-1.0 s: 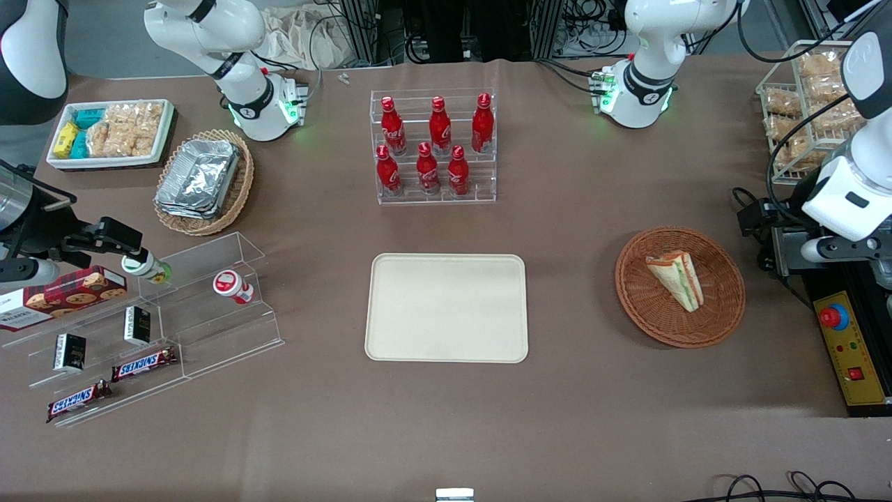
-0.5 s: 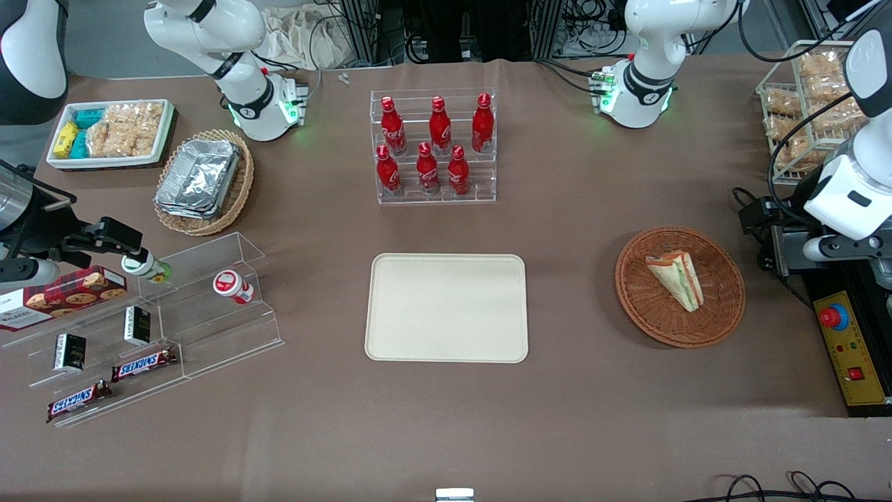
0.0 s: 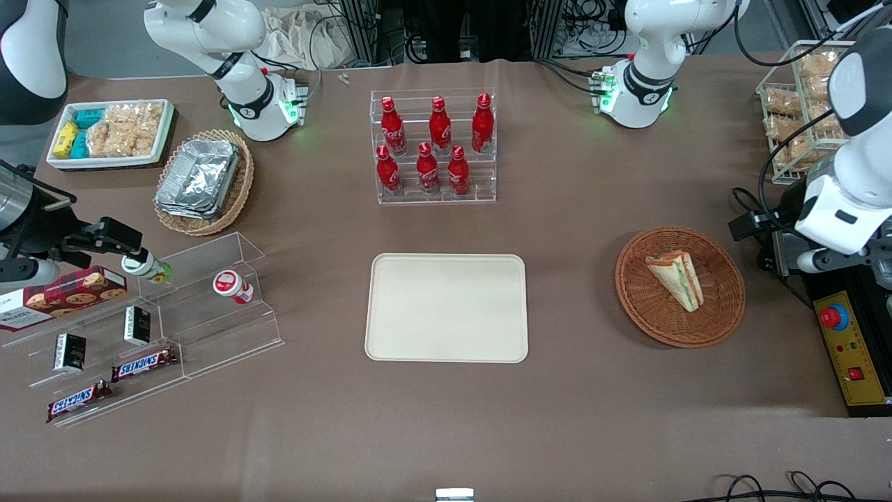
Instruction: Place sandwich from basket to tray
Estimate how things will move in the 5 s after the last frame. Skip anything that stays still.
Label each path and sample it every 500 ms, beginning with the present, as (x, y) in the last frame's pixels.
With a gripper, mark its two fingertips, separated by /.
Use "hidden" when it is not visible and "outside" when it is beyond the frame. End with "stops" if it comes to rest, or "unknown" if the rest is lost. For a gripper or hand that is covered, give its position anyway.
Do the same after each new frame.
wrapped triangular sandwich: (677, 278) (677, 278) (677, 278) (677, 278) (677, 278) (677, 278) (676, 279) (678, 279) (683, 273) (641, 263) (557, 287)
gripper: (734, 239)/(785, 227) (713, 258)/(758, 244) (695, 273)/(733, 260) (682, 282)/(716, 268) (667, 287)/(698, 271) (663, 288)/(693, 271) (665, 286)/(683, 276) (673, 284)/(679, 281) (688, 274)/(693, 271) (651, 259)/(658, 257) (547, 273)/(554, 274)

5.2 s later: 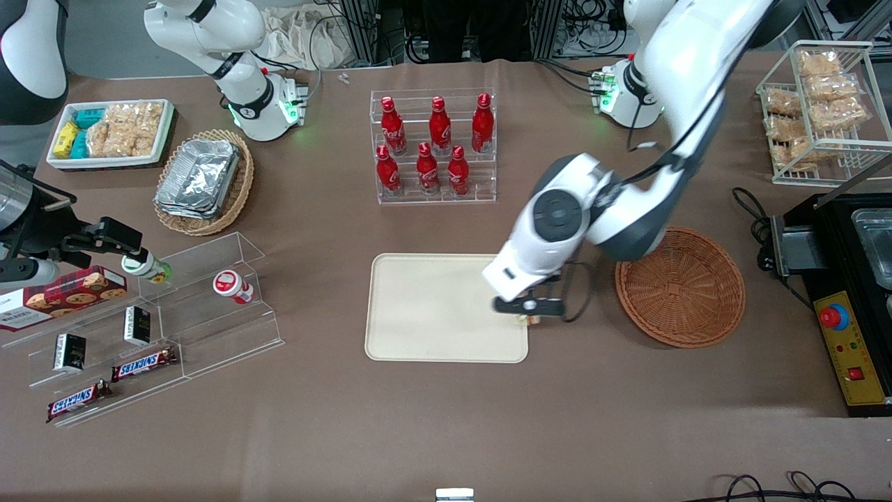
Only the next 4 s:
wrapped triangular sandwich: (527, 297) (505, 302) (491, 305) (491, 305) hidden (491, 305) stops
gripper: (517, 284)/(523, 284) (476, 294)/(481, 294) (482, 300)/(488, 301) (476, 300)/(490, 302) (496, 307)/(537, 309) (563, 297)/(610, 291) (621, 278)/(670, 264) (645, 272)/(695, 260) (723, 269)/(776, 264)

